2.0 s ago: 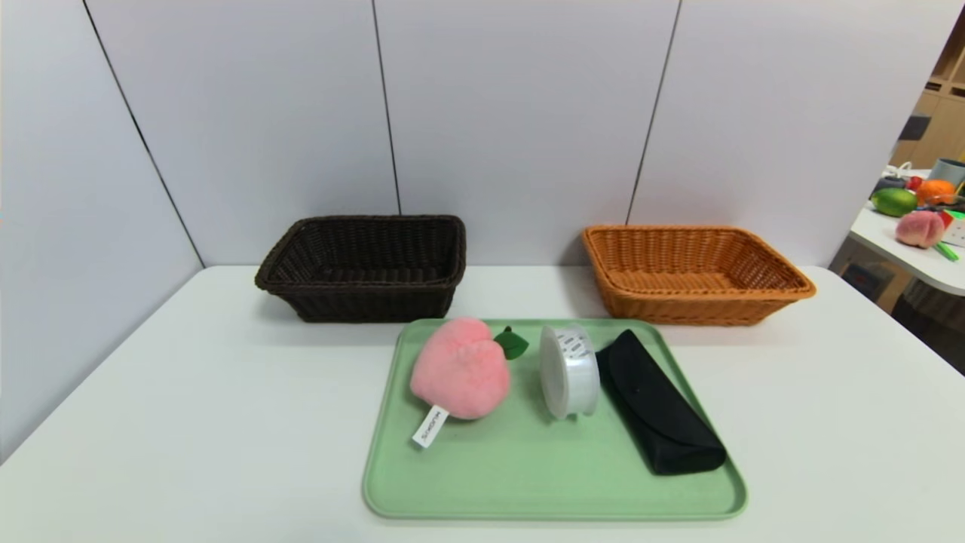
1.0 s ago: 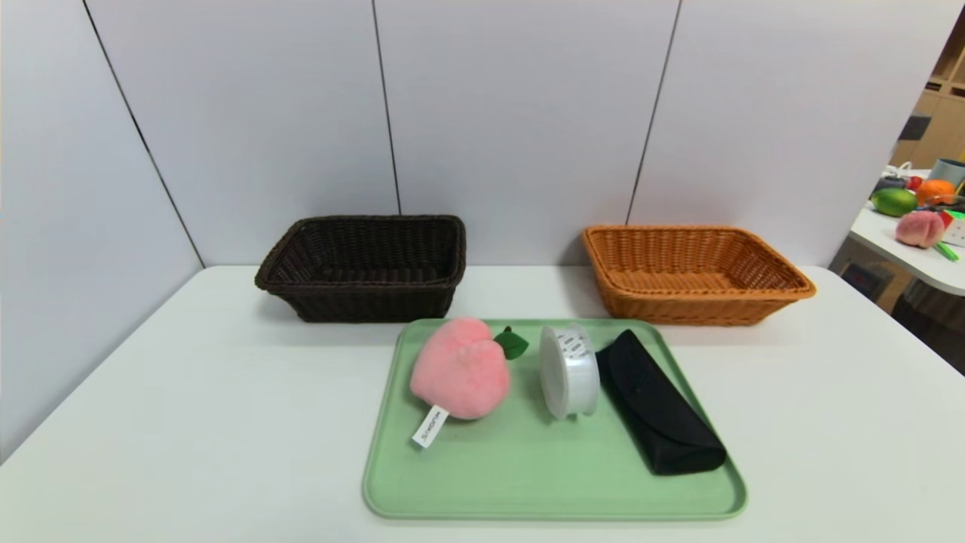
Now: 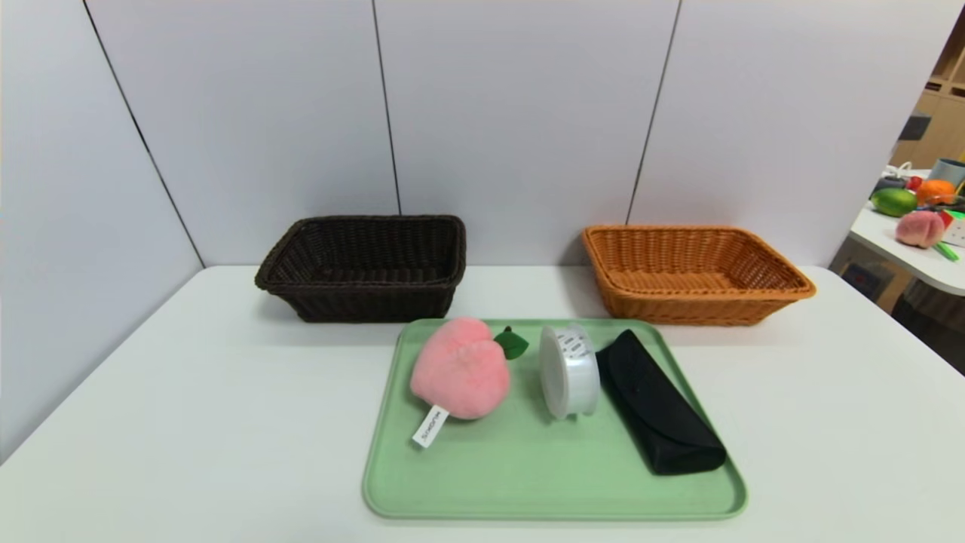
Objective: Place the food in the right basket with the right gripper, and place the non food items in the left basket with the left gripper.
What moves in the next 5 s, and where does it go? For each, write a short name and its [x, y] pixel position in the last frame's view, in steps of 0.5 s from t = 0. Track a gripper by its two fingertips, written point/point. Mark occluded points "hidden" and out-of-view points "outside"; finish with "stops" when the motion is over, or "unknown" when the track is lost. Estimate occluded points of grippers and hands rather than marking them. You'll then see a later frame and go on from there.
robot's left gripper: outside outside [4, 403]/[104, 438] [209, 327]/[274, 361] [310, 342]/[366, 384] [330, 357]/[385, 404] [333, 356]/[388, 403] [348, 342]/[404, 388] [352, 342]/[407, 391] [351, 346]/[406, 398] [346, 347]/[402, 401]
robot's right gripper: outside outside [955, 445]/outside [840, 408]/[912, 386] [798, 410]/[865, 387] [787, 409]/[854, 387] [772, 411]/[836, 386] [769, 413]/[833, 388] [769, 408]/[833, 383] [773, 404]/[838, 379] [753, 381]/[816, 353]

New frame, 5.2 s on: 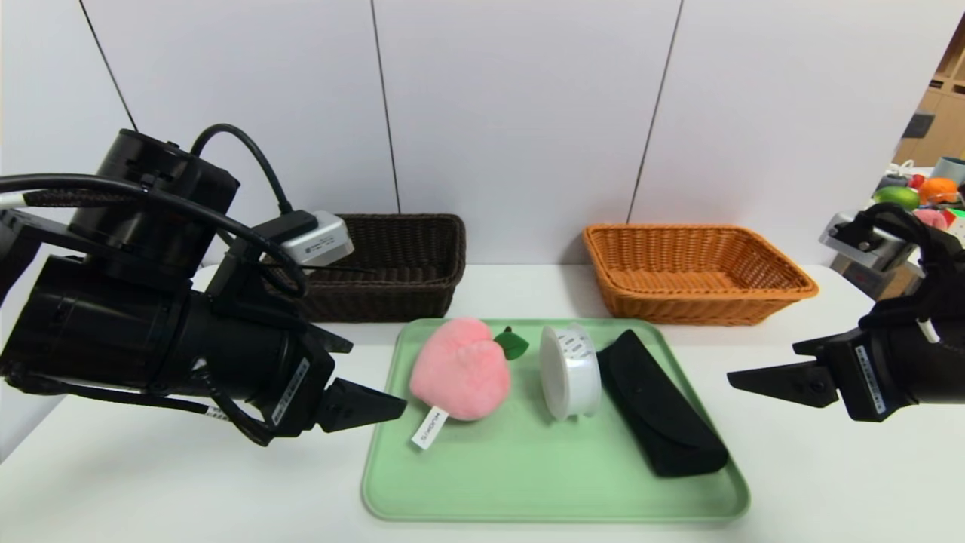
robot's left gripper: [345, 348]/[401, 402] [363, 333]/[419, 385] [444, 309]/[515, 349] [490, 308]/[575, 340] [521, 324]/[609, 356] [531, 337]/[619, 371] [539, 355]/[625, 390] [537, 360]/[618, 396] [560, 368]/[598, 384] [567, 365]/[590, 375] [546, 308]/[569, 314]
robot's right gripper: [732, 368]/[796, 338] [695, 368]/[757, 338] [686, 377]/[749, 350] [685, 382]/[749, 355] [693, 382]/[761, 360] [708, 390]/[778, 368] [731, 400]/[803, 379] [734, 401]/[807, 380] stops

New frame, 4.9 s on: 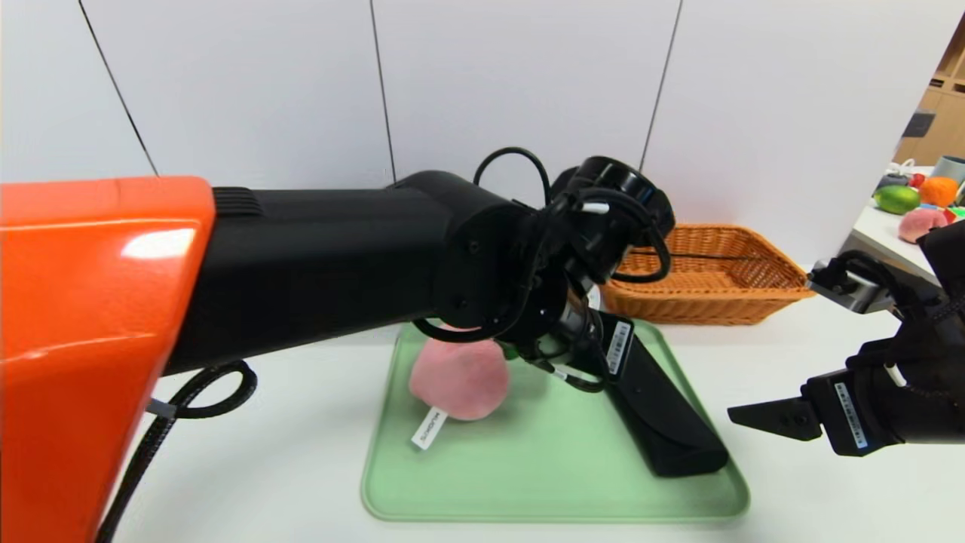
white plastic spool: hidden [488, 234] [375, 199] [380, 216] [385, 233] [385, 249] [369, 261] stops
robot's left gripper: [561, 332]/[584, 340] [483, 241]/[505, 243] [370, 202]/[390, 202] [358, 215]/[376, 215] [366, 225]/[384, 226] [361, 240]/[401, 242] [358, 204]/[416, 206] [440, 229]/[518, 238] [523, 307]/[611, 332] [560, 361]/[650, 394] [590, 366]/[680, 403]
robot's right gripper: [737, 406]/[809, 384] [729, 390]/[801, 369] [725, 387]/[796, 366] [722, 391]/[792, 368] [725, 392]/[795, 369] [725, 392]/[796, 369] [728, 394]/[799, 372] [739, 385]/[812, 365] [780, 376]/[862, 367] [797, 386]/[883, 379] [807, 396]/[894, 388]

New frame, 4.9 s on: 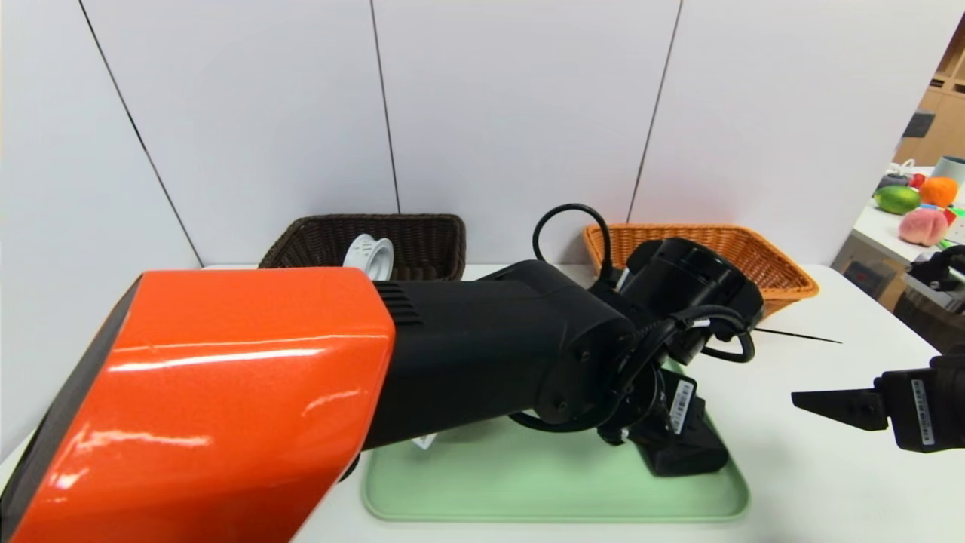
black glasses case: [659, 406] [659, 406] [659, 406] [656, 407] [642, 412] stops
robot's left gripper: [584, 367]/[674, 403] [610, 362]/[699, 400] [618, 366]/[703, 408] [610, 372]/[692, 416] [592, 371]/[670, 414] [588, 367]/[667, 409] [591, 371]/[676, 406] [596, 380]/[682, 413] [591, 385]/[674, 418] stops
robot's right gripper: [805, 391]/[892, 383] [810, 406]/[897, 396] [811, 413]/[898, 402] [812, 413]/[898, 401] [812, 412]/[898, 400] [807, 409]/[891, 394] stops

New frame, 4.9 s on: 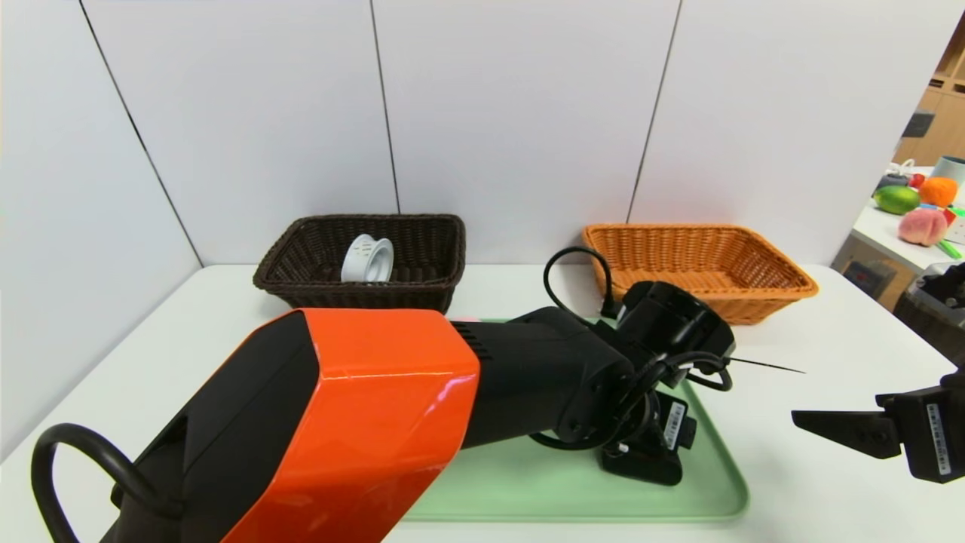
black glasses case: [641, 412] [632, 407] [621, 387] [589, 310] [490, 234] [413, 207] [391, 208] [428, 217] [444, 229] [430, 235] [410, 236]
robot's left gripper: [589, 388]/[670, 422] [609, 395]/[647, 411] [607, 368]/[630, 378] [577, 304]/[598, 310] [459, 213]/[477, 214] [381, 201]/[396, 205] [370, 201]/[382, 209] [417, 214]/[425, 221] [438, 224]/[446, 231] [422, 230]/[430, 237] [399, 229]/[406, 235]
robot's right gripper: [805, 410]/[888, 393] [805, 409]/[889, 392] [809, 409]/[893, 392] [814, 405]/[898, 390] [813, 407]/[897, 391] [813, 421]/[897, 404] [816, 429]/[900, 412] [815, 434]/[899, 416] [823, 445]/[907, 426] [828, 453]/[912, 433] [832, 465]/[915, 444]

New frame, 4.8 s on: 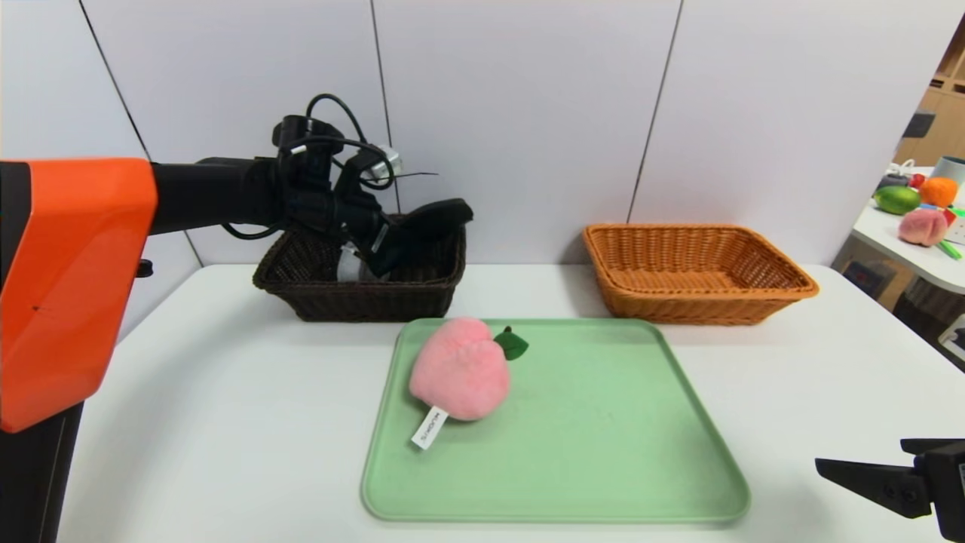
white plastic spool: [360, 264] [353, 268] [345, 271] [338, 275] stops
black glasses case: [415, 235] [403, 237] [392, 239] [381, 241] [380, 240] [379, 239] [383, 251] [388, 263] stops
robot's left gripper: [406, 229]/[413, 236] [388, 229]/[395, 236] [379, 232]/[385, 240] [378, 234]/[384, 243] [377, 230]/[383, 239] [373, 231]/[379, 240] [373, 230]/[379, 239] [367, 221]/[385, 249] [355, 201]/[388, 227] [316, 230]/[374, 242] [246, 280]/[325, 290]
robot's right gripper: [830, 460]/[914, 439] [834, 470]/[918, 447] [835, 473]/[918, 451] [835, 474]/[918, 451] [838, 474]/[921, 451] [840, 477]/[923, 453] [840, 477]/[923, 453] [841, 480]/[924, 456] [841, 478]/[924, 455] [839, 463]/[923, 441] [809, 440]/[890, 417]

